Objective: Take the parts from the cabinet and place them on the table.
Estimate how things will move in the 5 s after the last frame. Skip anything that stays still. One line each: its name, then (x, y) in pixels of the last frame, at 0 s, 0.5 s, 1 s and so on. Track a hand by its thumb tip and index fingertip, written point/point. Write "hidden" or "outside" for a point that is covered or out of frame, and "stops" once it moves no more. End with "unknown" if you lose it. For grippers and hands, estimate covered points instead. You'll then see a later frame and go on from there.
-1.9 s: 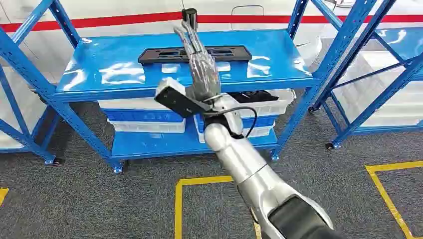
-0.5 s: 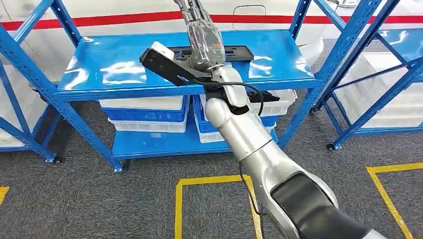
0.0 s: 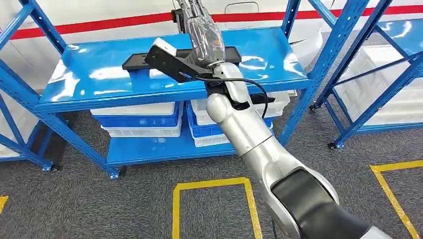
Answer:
black plastic license plate holder: (182, 58) (194, 66) (182, 75) (193, 83) (186, 96) (190, 107) (190, 118) (192, 126) (199, 129) (207, 133) (210, 135)
right robot hand: (176, 52)/(176, 0) (178, 54)/(176, 1) (182, 57)/(182, 7) (185, 60)/(185, 9) (188, 62)/(190, 10) (191, 63)/(194, 11) (192, 63)/(196, 12) (191, 87)/(191, 37) (189, 126)/(183, 80) (187, 165)/(175, 123) (193, 176)/(178, 139)

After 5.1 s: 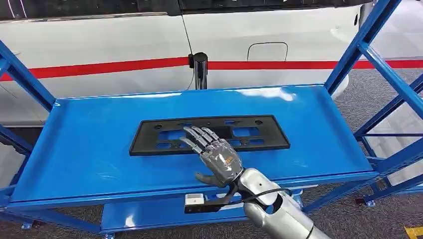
black plastic license plate holder: (210, 135) (211, 130) (217, 128) (221, 124) (229, 99) (215, 74) (207, 73) (203, 73) (203, 74) (204, 73) (206, 72)
right robot hand: (196, 175)/(180, 139) (206, 153)/(195, 118) (219, 141)/(213, 129) (223, 137)/(216, 126) (241, 119)/(232, 106) (244, 101)/(234, 85) (238, 99)/(227, 82) (233, 98)/(222, 82) (232, 99)/(221, 83) (233, 98)/(223, 82) (235, 97)/(225, 82)

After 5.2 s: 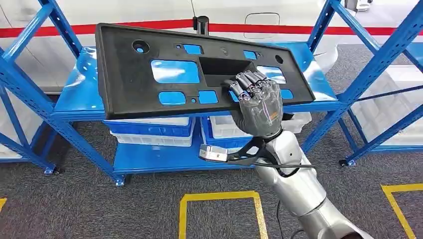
black plastic license plate holder: (206, 72) (213, 72) (223, 75) (239, 81) (250, 88) (273, 99) (281, 101) (278, 98) (263, 90) (239, 74) (223, 63)
right robot hand: (236, 98)/(225, 83) (240, 101)/(231, 85) (247, 108)/(239, 90) (258, 112)/(253, 95) (265, 119)/(263, 103) (284, 130)/(285, 114) (293, 132)/(293, 116) (290, 128)/(289, 112) (276, 119)/(275, 103) (254, 105)/(253, 88) (240, 94)/(237, 77)

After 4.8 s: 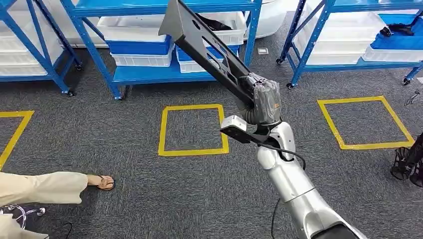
black plastic license plate holder: (225, 62) (220, 65) (219, 65) (220, 70) (221, 69) (220, 69) (219, 71) (222, 73) (222, 67) (193, 12) (152, 5)
right robot hand: (243, 94)/(240, 78) (237, 93)/(232, 77) (237, 93)/(231, 77) (237, 98)/(232, 82) (237, 98)/(231, 81) (237, 98)/(231, 82) (236, 101)/(230, 85) (240, 103)/(234, 87) (241, 99)/(235, 83) (215, 32)/(202, 8) (155, 21)/(137, 0)
human hand on the right: outside outside (15, 137)/(18, 137) (46, 119)/(51, 121) (67, 107)/(72, 109) (95, 97)/(99, 100) (121, 87)/(126, 90) (151, 78)/(156, 81) (169, 71)/(174, 74) (203, 73)/(208, 75) outside

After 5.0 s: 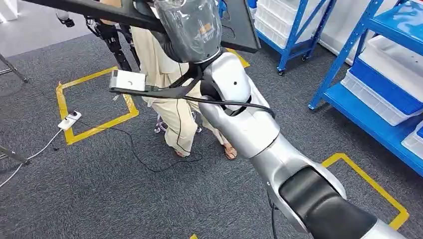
black plastic license plate holder: (152, 5) (107, 15) (89, 24) (91, 28) (94, 29) (94, 29) (96, 32) (99, 34) (91, 36) (97, 36) (97, 36)
right robot hand: (155, 21)/(137, 0) (126, 37)/(106, 9) (110, 48)/(89, 20) (113, 52)/(93, 26) (118, 53)/(99, 28) (118, 52)/(100, 27) (121, 53)/(104, 29) (124, 54)/(108, 31) (119, 56)/(102, 33) (125, 57)/(110, 35) (126, 56)/(110, 35)
human hand on the right: outside (238, 74)/(243, 77) (260, 78)/(265, 82) (283, 87)/(288, 90) (306, 97)/(311, 101) (334, 112)/(340, 116) (366, 133)/(372, 138) (398, 154)/(405, 160) outside outside outside

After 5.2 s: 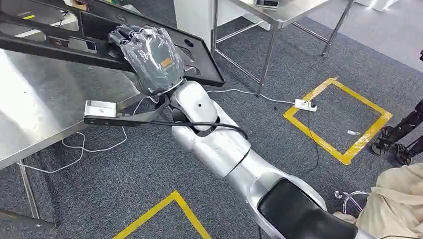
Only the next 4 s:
black plastic license plate holder: (96, 36) (94, 39) (93, 42) (102, 45) (102, 46) (156, 51) (212, 54) (236, 37) (228, 21)
right robot hand: (125, 56)/(109, 35) (124, 59)/(107, 39) (122, 63)/(106, 43) (129, 66)/(112, 47) (128, 67)/(111, 49) (175, 68)/(162, 51) (223, 68)/(215, 51) (245, 49)/(237, 31) (237, 33)/(230, 15)

